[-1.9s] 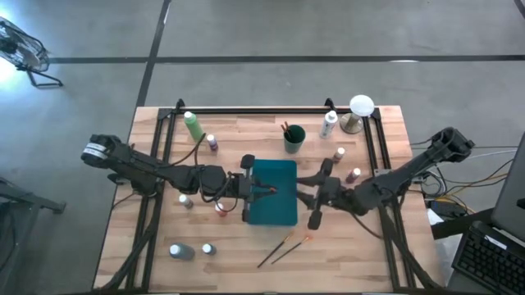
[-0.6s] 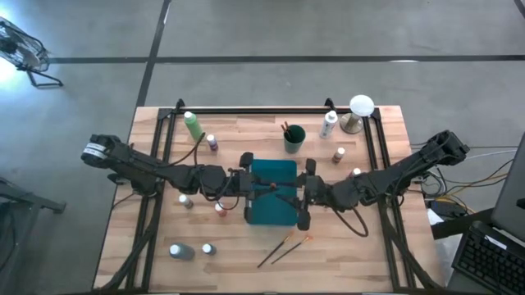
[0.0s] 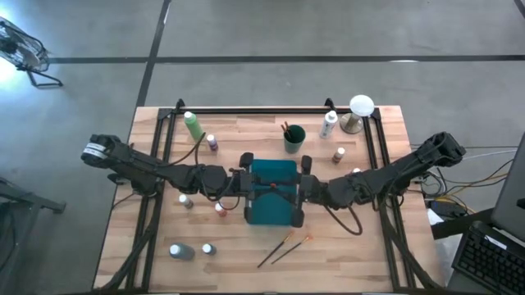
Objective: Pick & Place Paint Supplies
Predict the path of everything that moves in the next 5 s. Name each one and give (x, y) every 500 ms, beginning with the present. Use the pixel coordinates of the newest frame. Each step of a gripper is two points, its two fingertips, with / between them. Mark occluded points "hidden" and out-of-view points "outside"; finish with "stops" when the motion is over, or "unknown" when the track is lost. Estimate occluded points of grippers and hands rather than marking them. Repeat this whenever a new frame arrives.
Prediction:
narrow brown-tipped paintbrush: (272, 191) (272, 191) (272, 191) (272, 190) (277, 186) (294, 170) (296, 146) (296, 132) stops
robot's left gripper: (278, 186)/(278, 188) (278, 186)/(278, 188) (278, 185)/(278, 187) (278, 186)/(278, 188) (276, 182)/(277, 187) (262, 172)/(264, 188) (252, 188)/(252, 202) (248, 191)/(248, 206) stops
robot's right gripper: (270, 188)/(271, 183) (271, 185)/(271, 185) (270, 188)/(271, 183) (271, 185)/(271, 184) (272, 184)/(272, 184) (293, 158)/(293, 158) (300, 118)/(300, 117) (292, 119)/(292, 119) (291, 126)/(291, 126) stops

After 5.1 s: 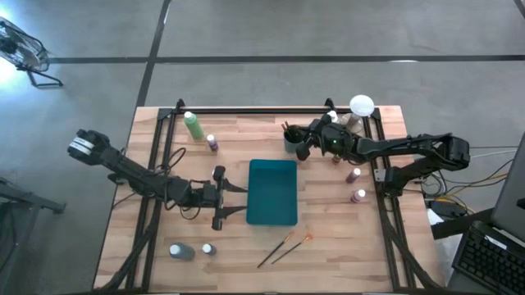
flat paintbrush with gold ferrule: (276, 249) (276, 249) (276, 249) (276, 249) (276, 249) (276, 249) (276, 249) (276, 249) (275, 247) (271, 240) (267, 233)
robot's right gripper: (295, 128)/(295, 128) (296, 130)/(298, 128) (293, 128)/(298, 122) (295, 149)/(297, 144) (306, 206)/(306, 205) (317, 244)/(316, 239) (313, 246)/(310, 235) (310, 243)/(306, 234) (310, 242)/(307, 234) (310, 240)/(310, 239) (312, 240)/(312, 240)

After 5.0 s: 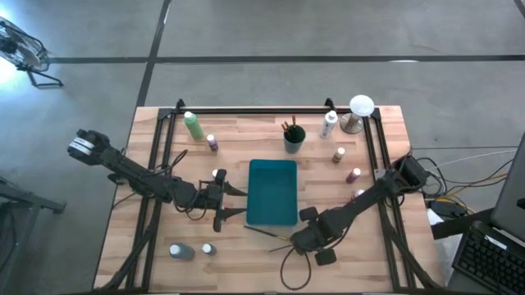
orange fan paintbrush: (292, 245) (302, 238) (310, 212) (304, 203) (288, 213) (277, 216) (273, 213) (270, 211) (270, 211) (270, 211) (276, 196)
robot's left gripper: (248, 195)/(248, 209) (249, 203)/(247, 216) (249, 203)/(247, 216) (250, 202)/(248, 214) (260, 199)/(257, 207) (271, 211)/(268, 217) (273, 213)/(270, 218) (273, 216)/(272, 218) (272, 217)/(272, 217) (272, 217)/(272, 217) (279, 204)/(279, 204)
robot's right gripper: (312, 240)/(312, 240) (314, 228)/(314, 228) (312, 197)/(312, 197) (309, 187)/(309, 187) (303, 197)/(303, 197) (293, 196)/(293, 196) (290, 196)/(290, 196) (288, 192)/(288, 192) (288, 193)/(288, 193) (295, 186)/(294, 186) (306, 184)/(313, 175)

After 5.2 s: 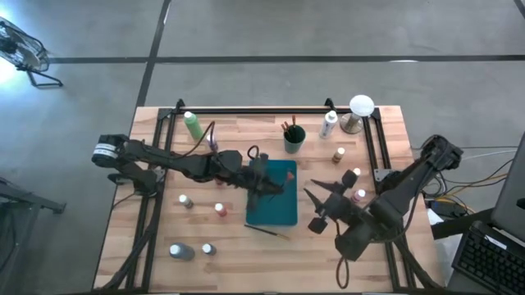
orange fan paintbrush: (280, 188) (282, 184) (285, 179) (285, 179) (285, 179) (286, 179) (288, 180) (291, 176) (298, 156) (305, 135) (293, 130)
robot's left gripper: (284, 189)/(284, 190) (285, 183)/(285, 184) (288, 179)/(288, 180) (289, 179)/(289, 180) (289, 179)/(289, 180) (289, 179)/(289, 180) (289, 178)/(289, 181) (269, 160)/(271, 173) (254, 160)/(258, 173) (250, 170)/(253, 183) (250, 172)/(253, 185)
robot's right gripper: (305, 187)/(311, 180) (305, 190)/(311, 180) (295, 190)/(298, 180) (292, 180)/(295, 171) (285, 178)/(289, 168) (284, 174)/(285, 171) (284, 173)/(284, 173) (293, 173)/(293, 173) (297, 135)/(298, 135) (304, 122)/(304, 122) (289, 121)/(289, 121)

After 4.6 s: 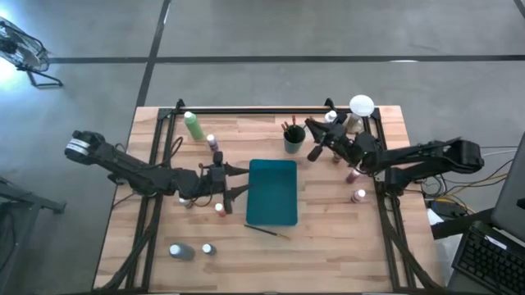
orange fan paintbrush: (306, 131) (290, 130) stops
robot's right gripper: (305, 120)/(305, 120) (288, 120)/(288, 120) (290, 125)/(290, 125) (289, 129)/(289, 129) (287, 131)/(291, 127) (292, 140)/(295, 134) (302, 192)/(303, 189) (293, 242)/(293, 241) (292, 261)/(293, 255) (287, 247)/(288, 240) (287, 242)/(288, 238)

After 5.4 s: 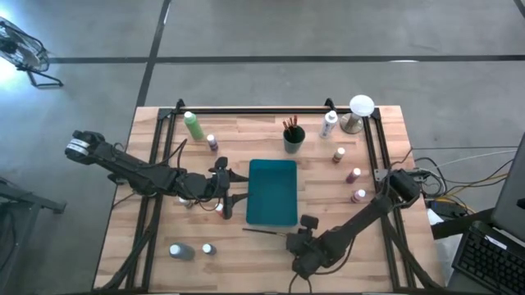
flat paintbrush with gold ferrule: (267, 232) (267, 232) (268, 236) (267, 241) (261, 235) (256, 227) (258, 222) (262, 218) (267, 214) (272, 195) (276, 182)
robot's left gripper: (251, 180)/(253, 193) (251, 180)/(253, 193) (251, 180)/(253, 194) (253, 191)/(253, 204) (248, 210)/(248, 216) (253, 227)/(254, 231) (253, 233)/(254, 236) (253, 234)/(253, 235) (259, 228)/(259, 228) (281, 185)/(281, 187) (280, 173)/(281, 174)
robot's right gripper: (291, 242)/(293, 236) (288, 238)/(290, 230) (288, 238)/(288, 237) (291, 243)/(291, 243) (285, 226)/(285, 226) (280, 215)/(280, 215) (280, 214)/(280, 214) (280, 213)/(280, 213) (305, 205)/(309, 198) (315, 190)/(320, 184) (301, 195)/(308, 184)

